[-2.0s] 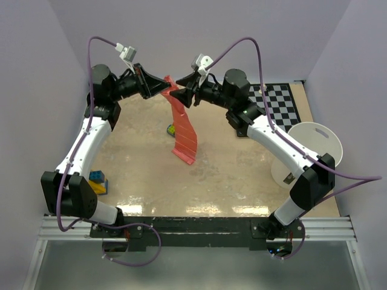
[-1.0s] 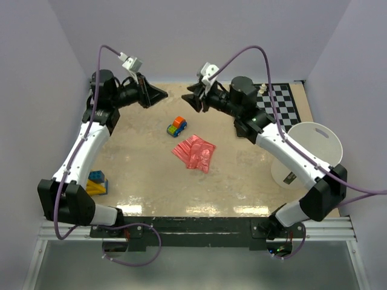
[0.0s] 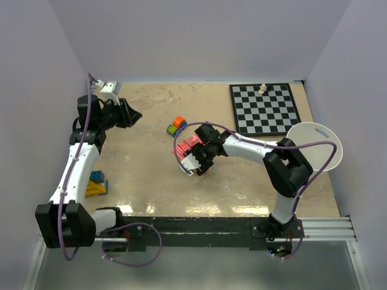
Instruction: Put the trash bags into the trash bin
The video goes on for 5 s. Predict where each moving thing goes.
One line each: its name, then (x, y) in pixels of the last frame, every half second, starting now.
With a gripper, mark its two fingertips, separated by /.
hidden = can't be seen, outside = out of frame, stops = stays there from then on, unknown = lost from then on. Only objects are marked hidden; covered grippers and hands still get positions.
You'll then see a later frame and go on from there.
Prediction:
red plastic trash bag: (194, 153) (194, 153) (193, 153) (191, 146) (188, 137) stops
robot's left gripper: (137, 114)/(141, 114) (134, 114)/(138, 114) (134, 115)/(138, 116) (145, 124)/(148, 125) (167, 117)/(171, 121) (170, 101)/(173, 104) (173, 103)/(175, 105) stops
robot's right gripper: (198, 167)/(190, 156) (197, 165)/(193, 161) (193, 164)/(192, 163) (186, 144)/(186, 144) (178, 110)/(178, 110) (177, 110)/(177, 110) (177, 108)/(177, 108) (177, 107)/(177, 107) (182, 104)/(182, 103) (173, 112)/(176, 102) (175, 108)/(175, 108)

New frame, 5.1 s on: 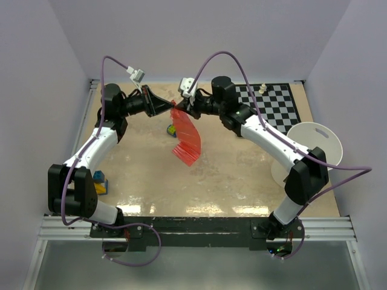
red plastic trash bag: (187, 135) (183, 131) (184, 133) (184, 132) (183, 132) (181, 130) (182, 127) stops
robot's left gripper: (174, 105)/(174, 105) (171, 106)/(171, 106) (169, 101)/(169, 101) (169, 99)/(169, 99) (167, 100)/(167, 100) (165, 102)/(165, 102) (167, 96)/(169, 98) (170, 92)/(171, 93) (171, 95)/(173, 95) (162, 91)/(162, 91) (161, 89)/(161, 89)
robot's right gripper: (177, 106)/(177, 106) (184, 99)/(184, 99) (164, 89)/(177, 74) (162, 109)/(168, 98) (171, 102)/(171, 102) (176, 92)/(176, 92) (173, 93)/(173, 93) (172, 94)/(172, 94) (175, 91)/(175, 91) (181, 89)/(181, 89) (169, 78)/(182, 64)

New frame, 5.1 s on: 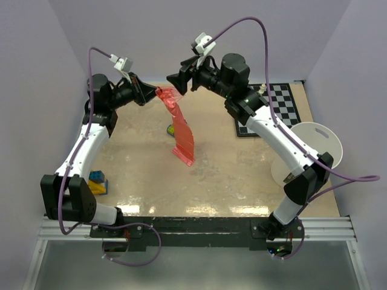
red plastic trash bag: (181, 125) (181, 127) (181, 126) (178, 125) (188, 120) (188, 122) (189, 122) (190, 119) (189, 119) stops
robot's left gripper: (161, 89)/(161, 89) (161, 89)/(161, 89) (162, 90)/(162, 90) (162, 95)/(162, 95) (155, 89)/(167, 100) (166, 74)/(181, 83) (172, 77)/(188, 85) (172, 80)/(186, 86) (176, 87)/(176, 87) stops
robot's right gripper: (167, 77)/(181, 64) (166, 91)/(174, 83) (167, 90)/(174, 84) (181, 93)/(181, 93) (190, 82)/(190, 82) (188, 84)/(188, 84) (188, 83)/(188, 83) (194, 82)/(194, 82) (197, 85)/(198, 84) (183, 81)/(193, 71) (181, 90)/(188, 81)

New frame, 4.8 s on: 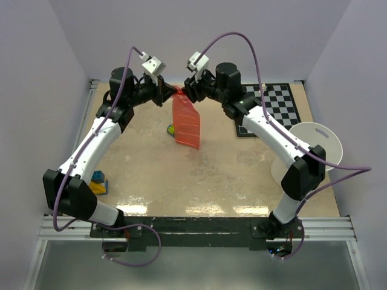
red plastic trash bag: (186, 120) (185, 118) (177, 113) (174, 110) (183, 104) (183, 104) (182, 116) (182, 122) (186, 119) (193, 108) (195, 101)
robot's left gripper: (177, 89)/(177, 89) (173, 88)/(173, 88) (173, 87)/(173, 87) (175, 91)/(175, 91) (167, 92)/(170, 94) (162, 88)/(162, 88) (168, 98)/(168, 98) (168, 102)/(168, 102) (165, 104)/(165, 104) (163, 97)/(173, 111) (176, 84)/(188, 92)
robot's right gripper: (182, 89)/(189, 81) (180, 93)/(188, 82) (179, 95)/(188, 83) (180, 89)/(180, 89) (188, 82)/(188, 82) (200, 81)/(200, 81) (190, 107)/(200, 91) (183, 120)/(187, 102) (188, 107)/(188, 107) (206, 78)/(206, 78) (206, 71)/(206, 71)

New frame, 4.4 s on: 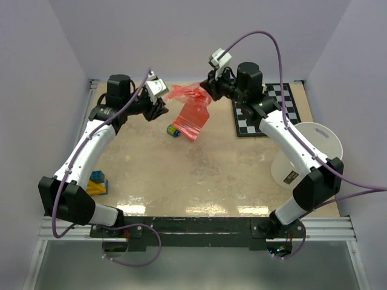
red plastic trash bag: (192, 110) (195, 103) (197, 96) (197, 90) (192, 89) (185, 99) (181, 105) (183, 101) (190, 96) (182, 109) (177, 114)
robot's left gripper: (165, 104)/(168, 109) (171, 86)/(183, 96) (186, 78)/(192, 81) (179, 87)/(179, 87) (171, 89)/(171, 89) (163, 89)/(163, 89) (166, 96)/(166, 96) (166, 95)/(166, 95) (159, 96)/(159, 96) stops
robot's right gripper: (202, 83)/(202, 83) (206, 73)/(206, 73) (204, 72)/(204, 72) (218, 63)/(218, 63) (216, 65)/(216, 65) (191, 103)/(200, 86) (184, 90)/(192, 71) (183, 100)/(183, 100) (211, 79)/(211, 79) (205, 94)/(212, 85) (184, 115)/(189, 104)

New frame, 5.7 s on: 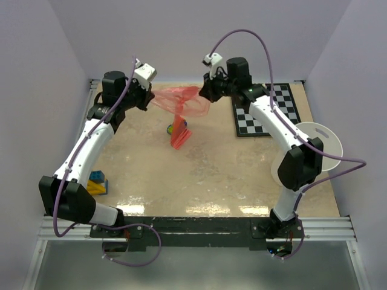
red plastic trash bag: (181, 109) (190, 99) (200, 110) (199, 107) (199, 102) (196, 105) (189, 112) (189, 117) (186, 122) (182, 120) (183, 118)
robot's left gripper: (154, 95)/(154, 95) (152, 98)/(155, 100) (167, 93)/(175, 104) (178, 109)/(186, 125) (180, 108)/(183, 110) (172, 106)/(172, 106) (173, 99)/(173, 99) (170, 98)/(170, 98) (169, 97)/(169, 97) (167, 95)/(167, 95) (164, 93)/(164, 93)
robot's right gripper: (201, 93)/(201, 93) (221, 83)/(221, 83) (212, 83)/(212, 83) (209, 78)/(209, 78) (211, 75)/(211, 75) (233, 78)/(235, 77) (199, 107)/(207, 86) (205, 86)/(214, 60) (197, 111)/(198, 87) (190, 119)/(199, 99) (194, 112)/(194, 112)

